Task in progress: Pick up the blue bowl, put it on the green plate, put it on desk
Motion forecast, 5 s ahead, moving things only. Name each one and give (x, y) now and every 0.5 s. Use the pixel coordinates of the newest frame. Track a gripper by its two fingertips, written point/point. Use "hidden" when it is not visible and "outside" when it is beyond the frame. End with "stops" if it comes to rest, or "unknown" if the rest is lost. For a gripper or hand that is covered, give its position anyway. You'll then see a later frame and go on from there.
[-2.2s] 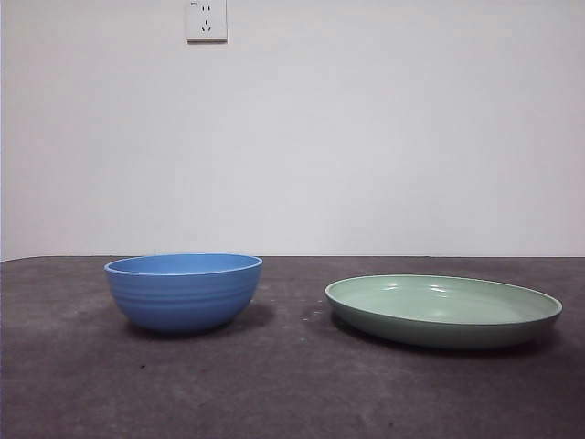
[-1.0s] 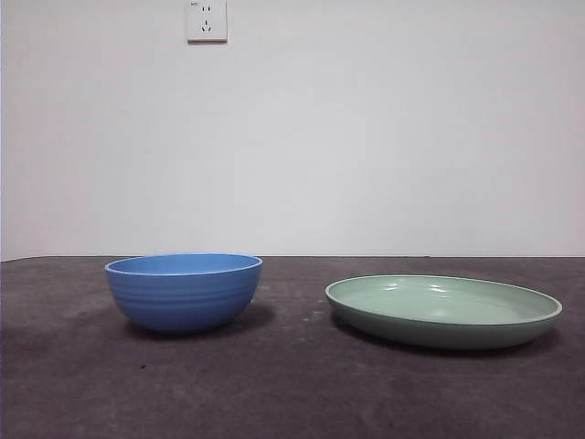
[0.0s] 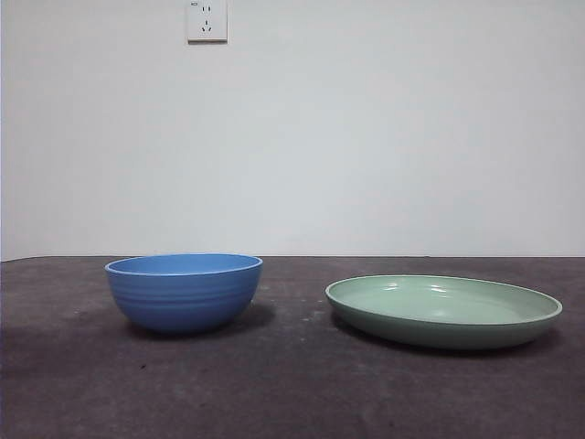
blue bowl: (184, 292) (184, 292) (184, 292) (184, 292) (184, 292) (184, 292) (183, 291) (201, 258) (292, 173) (376, 184) (434, 233)
left gripper: outside outside (5, 62)/(18, 24) (47, 137)/(106, 105) (94, 215)/(152, 201) (102, 272)/(156, 264) (113, 287)/(144, 283) (141, 250)/(150, 250) (229, 170)/(238, 169) (310, 184)/(317, 184) (366, 233)/(372, 232)

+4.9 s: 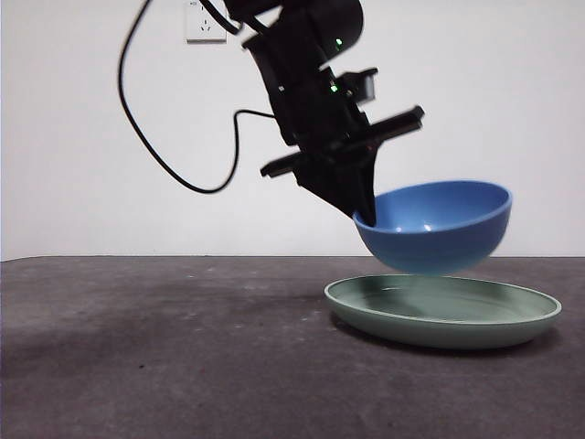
blue bowl: (434, 227) (430, 275) (430, 281) (430, 284) (430, 284) (430, 284) (430, 284) (430, 284) (429, 283) (423, 268) (379, 198)
green plate: (443, 312) (443, 312) (443, 312) (443, 312) (443, 312) (443, 312) (443, 312) (443, 312) (443, 312) (438, 297) (392, 226)
left gripper: (367, 228)/(373, 227) (362, 272)/(368, 271) (355, 277)/(371, 270) (331, 229)/(364, 218) (265, 54)/(302, 37) (162, 33)/(193, 7) (140, 95)/(167, 36) stops
right gripper: outside outside outside outside outside outside outside outside (523, 281)/(566, 295) (520, 294)/(532, 298) (476, 220)/(486, 224)

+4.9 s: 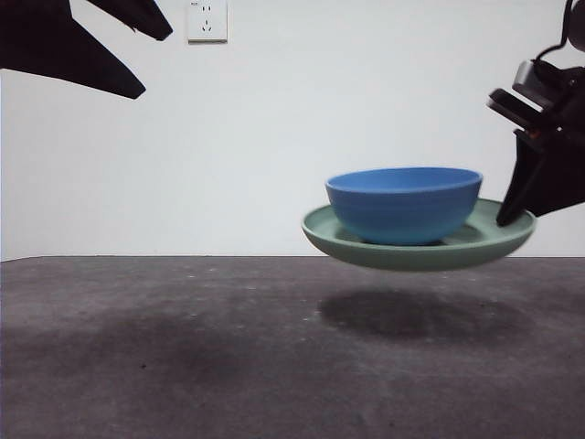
blue bowl: (404, 205) (285, 176) (263, 268) (269, 281) stops
green plate: (419, 232) (292, 205) (272, 298) (273, 311) stops
left gripper: (141, 94)/(168, 36) (141, 94)/(168, 36) (140, 95)/(166, 37) (134, 100)/(161, 41) (133, 100)/(161, 41) (135, 98)/(163, 40) (135, 98)/(163, 40) (135, 98)/(162, 40) (136, 94)/(159, 46) (142, 81)/(152, 60) (139, 64)/(145, 53)
right gripper: (500, 224)/(511, 229) (383, 206)/(393, 209) (364, 292)/(373, 295) (364, 298)/(385, 303) (377, 229)/(404, 241) (426, 59)/(454, 83) (476, 40)/(502, 70) (497, 67)/(522, 97) (498, 67)/(520, 91) (504, 74)/(517, 87) (506, 77)/(516, 85)

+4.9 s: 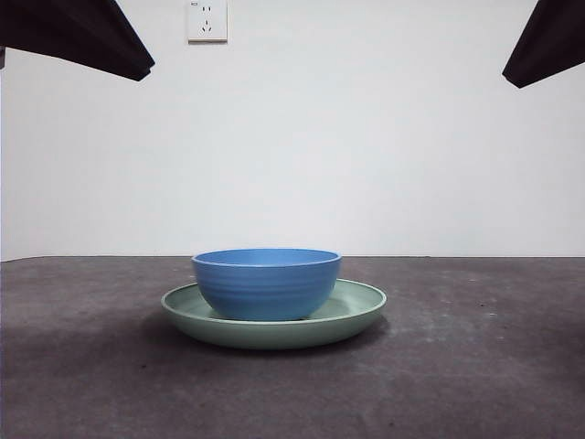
left gripper: (144, 76)/(150, 65) (120, 20)/(126, 9) outside outside outside outside outside outside outside outside outside
right gripper: (506, 77)/(516, 85) (506, 77)/(516, 85) (506, 77)/(516, 85) (506, 77)/(516, 85) (506, 77)/(516, 85) (506, 77)/(516, 85) (506, 77)/(516, 85) (506, 77)/(516, 85) (546, 23)/(554, 32) outside outside

